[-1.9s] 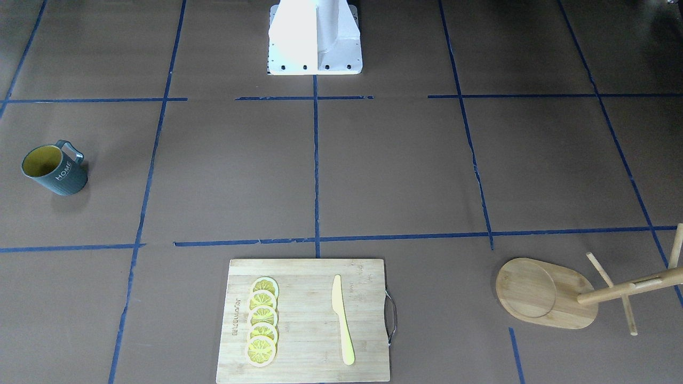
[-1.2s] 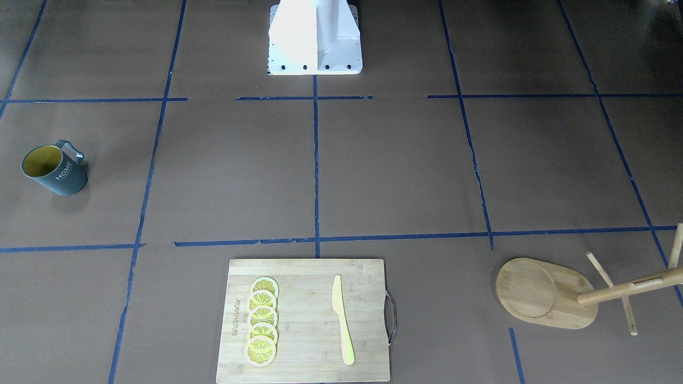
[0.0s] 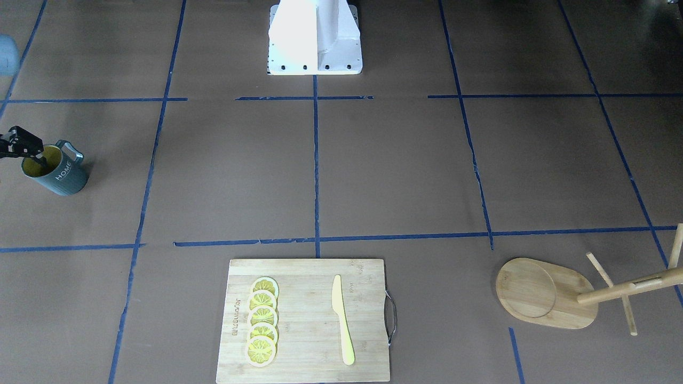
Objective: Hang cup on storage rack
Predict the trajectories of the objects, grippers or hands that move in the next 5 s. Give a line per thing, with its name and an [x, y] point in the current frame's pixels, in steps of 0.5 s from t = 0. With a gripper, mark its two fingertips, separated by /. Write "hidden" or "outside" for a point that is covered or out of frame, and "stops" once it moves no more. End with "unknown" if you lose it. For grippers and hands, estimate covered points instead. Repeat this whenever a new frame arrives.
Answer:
blue mug with yellow interior: [56, 169] [56, 169] [61, 163] [68, 158] [85, 152] [173, 150] [251, 151] [303, 151] [310, 151] [316, 151] [317, 151]
robot's right gripper: [44, 162]/[2, 179] [55, 162]/[15, 178] [55, 167]/[32, 176] [46, 171]/[44, 172] [64, 158]/[62, 158] [158, 149]/[156, 149] [259, 139]/[258, 138] [303, 140]/[301, 139] [307, 139]/[305, 139] [311, 143]/[295, 136] [313, 136]/[277, 125]

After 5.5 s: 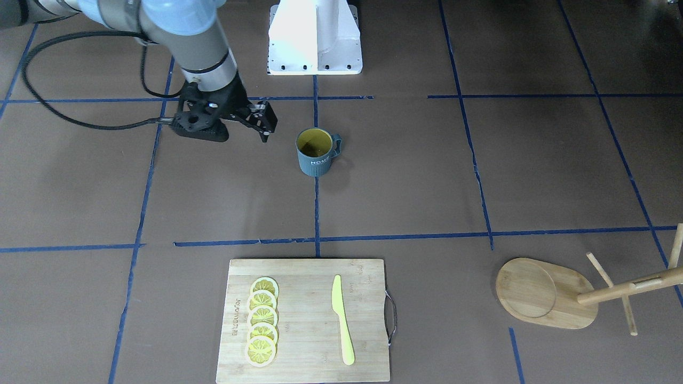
robot's left gripper: outside outside outside outside outside/[678, 138] [616, 170]/[582, 143] [516, 171]/[488, 144] [426, 162]/[402, 135] [365, 156]/[345, 129] [347, 155]/[329, 129] [335, 154]/[317, 128]
robot's right gripper: [232, 143]/[189, 140] [81, 162]/[31, 169] outside outside outside outside stops

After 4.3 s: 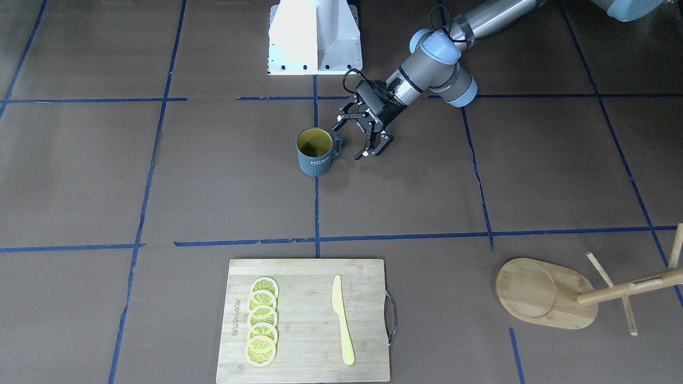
blue mug with yellow interior: [317, 151] [315, 153] [313, 154] [311, 156] [305, 148] [311, 155] [327, 173] [369, 205] [451, 255] [514, 280] [540, 284]
robot's left gripper: [353, 156]/[334, 130] [339, 155]/[321, 128] [334, 158]/[317, 134] [328, 153]/[323, 147] [321, 145]/[316, 138] [321, 145]/[315, 138] [338, 163]/[331, 158] [377, 194]/[371, 190] [438, 229]/[437, 230] [493, 253]/[497, 257] [543, 272]/[552, 278]

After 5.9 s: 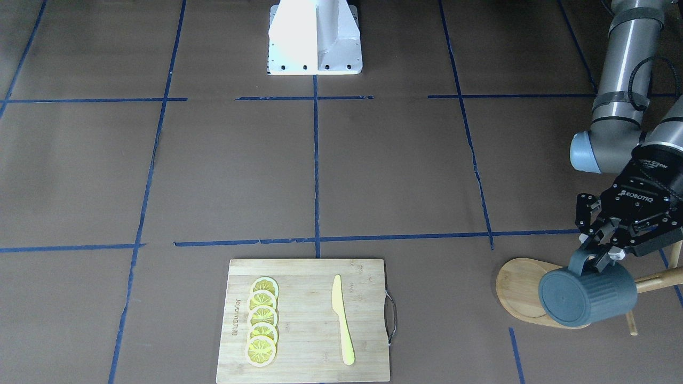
blue mug with yellow interior: [588, 292] [602, 284] [616, 275] [624, 281] [631, 291] [637, 301] [626, 290] [627, 291] [629, 294] [630, 296] [627, 278]
robot's left gripper: [580, 262]/[594, 268] [600, 249]/[614, 254] [607, 245]/[620, 251] [612, 245]/[626, 250] [616, 247]/[629, 252] [606, 243]/[643, 258] [599, 236]/[656, 258] [601, 226]/[657, 247] [631, 217]/[664, 229] [665, 224]/[668, 221] [676, 233]/[658, 223]

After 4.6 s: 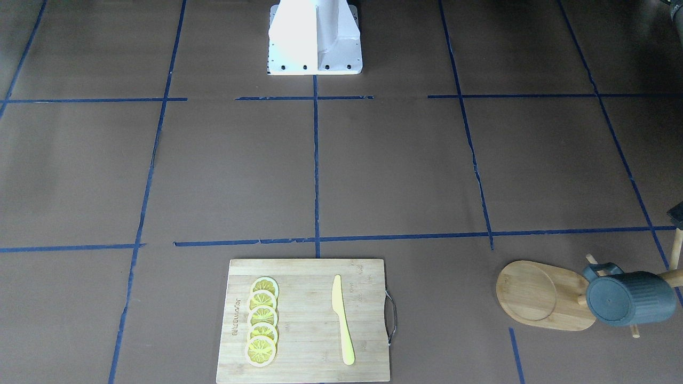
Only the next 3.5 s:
blue mug with yellow interior: [631, 297] [626, 276] [622, 255] [619, 249] [617, 256] stops
wooden peg rack: [585, 292] [586, 284] [587, 275] stops
robot's left gripper: [667, 226]/[666, 221] [677, 234]/[658, 224] outside/[662, 229] outside/[668, 229] outside outside outside outside

